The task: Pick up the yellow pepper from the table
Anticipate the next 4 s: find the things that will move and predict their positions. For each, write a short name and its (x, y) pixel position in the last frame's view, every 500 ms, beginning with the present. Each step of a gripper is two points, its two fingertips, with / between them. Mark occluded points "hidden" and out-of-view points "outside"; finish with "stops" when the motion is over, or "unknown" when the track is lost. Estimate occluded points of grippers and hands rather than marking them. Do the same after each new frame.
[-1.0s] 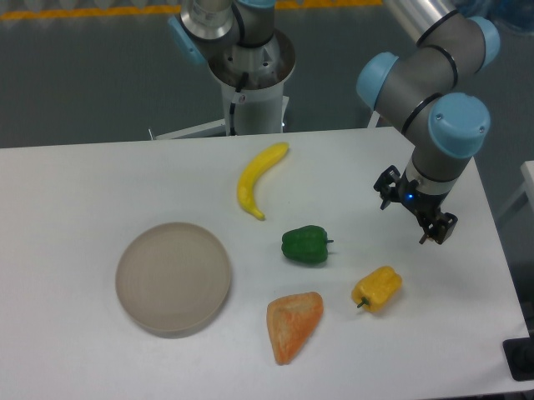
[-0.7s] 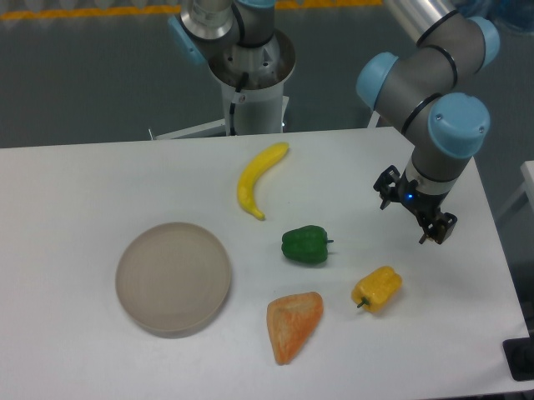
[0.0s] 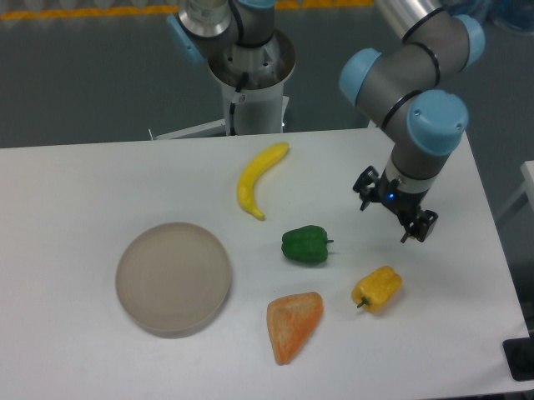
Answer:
yellow pepper: (377, 288) (377, 288) (376, 288) (372, 288) (367, 288) (364, 287) (369, 272) (384, 253) (388, 249)
gripper: (404, 234)/(368, 204) (404, 274)/(362, 250) (395, 289)/(354, 264) (386, 300)/(353, 278) (388, 295)/(354, 273) (375, 292)/(355, 278) (369, 268)/(369, 268) (389, 244)/(389, 244) (391, 248)/(391, 248)

